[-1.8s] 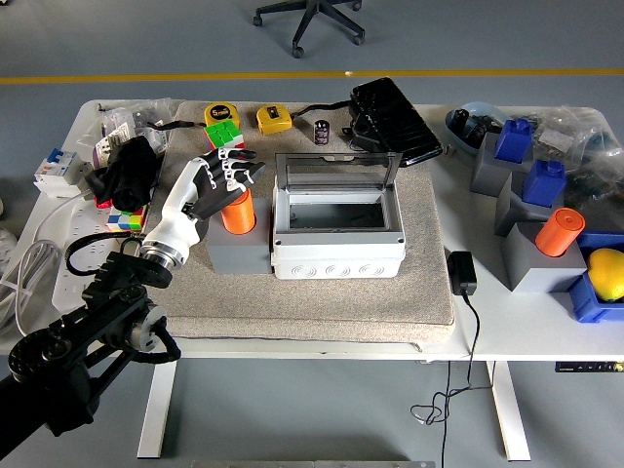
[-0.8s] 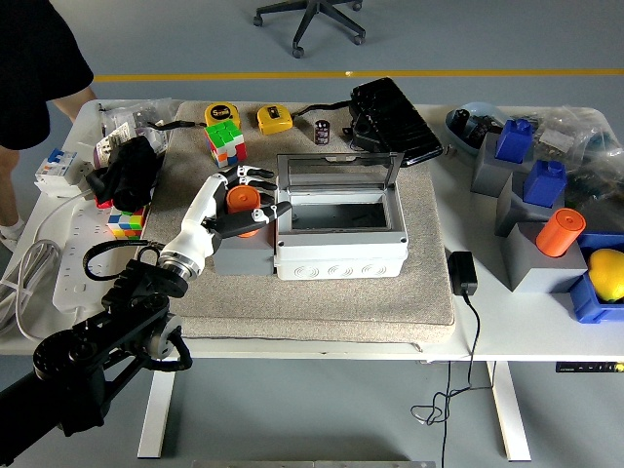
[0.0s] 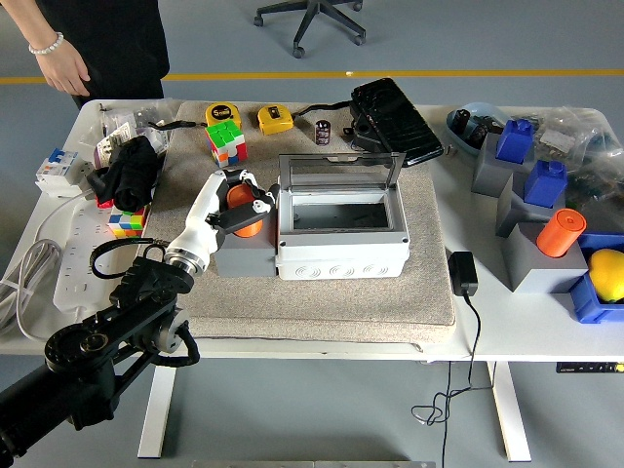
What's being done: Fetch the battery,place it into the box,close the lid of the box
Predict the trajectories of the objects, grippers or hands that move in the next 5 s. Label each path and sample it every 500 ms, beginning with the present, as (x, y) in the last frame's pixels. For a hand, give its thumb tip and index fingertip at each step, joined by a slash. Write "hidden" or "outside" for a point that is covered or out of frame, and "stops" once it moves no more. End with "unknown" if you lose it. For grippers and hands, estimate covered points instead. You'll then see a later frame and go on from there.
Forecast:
orange cylindrical battery: (245, 211) (244, 198) (286, 191) (331, 201) (339, 204) (332, 206) (331, 207) (330, 213) (334, 221) hidden hidden
white and black robot hand: (277, 187)/(261, 194) (279, 174)/(261, 182) (331, 186)/(310, 183) (373, 209)/(359, 191) (376, 218)/(365, 198) (369, 226)/(363, 201) (373, 229)/(366, 201) (380, 227)/(369, 188) (396, 207)/(379, 163) (409, 161)/(385, 121) (406, 159)/(380, 118)
human hand with bead bracelet on the left: (88, 79)/(88, 96) (130, 93)/(124, 103) (173, 85)/(169, 92) (205, 76)/(201, 82) (195, 74)/(190, 80) stops
human hand with smartwatch on the right: outside (264, 13)/(269, 16) (332, 63)/(339, 75) (319, 136)/(336, 152) (311, 157)/(325, 172) (313, 157)/(325, 174) stops

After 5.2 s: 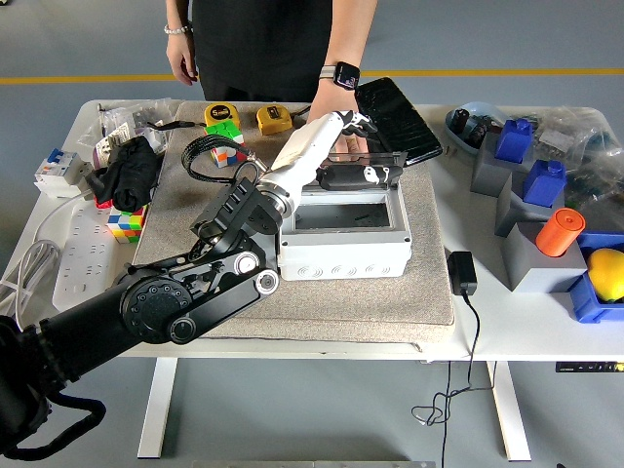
tinted transparent box lid: (342, 172) (343, 181) (343, 209) stops
white and black robot hand: (402, 172)/(376, 131) (392, 200)/(368, 168) (394, 215)/(369, 187) (357, 165)/(340, 150) (227, 122)/(236, 136) (178, 122)/(193, 140) (177, 124)/(191, 142) (181, 120)/(195, 138) (177, 114)/(192, 133) (180, 114)/(194, 132) (186, 118)/(200, 137)
human hand with bead bracelet on the left: (196, 78)/(190, 85) (194, 77)/(189, 85) (193, 69)/(189, 76) (191, 39)/(187, 44) outside outside outside outside outside outside outside
human hand with smartwatch on the right: (312, 152)/(325, 175) (313, 148)/(324, 174) (313, 146)/(326, 170) (263, 123)/(286, 141) (86, 48)/(92, 61) outside outside outside outside outside outside

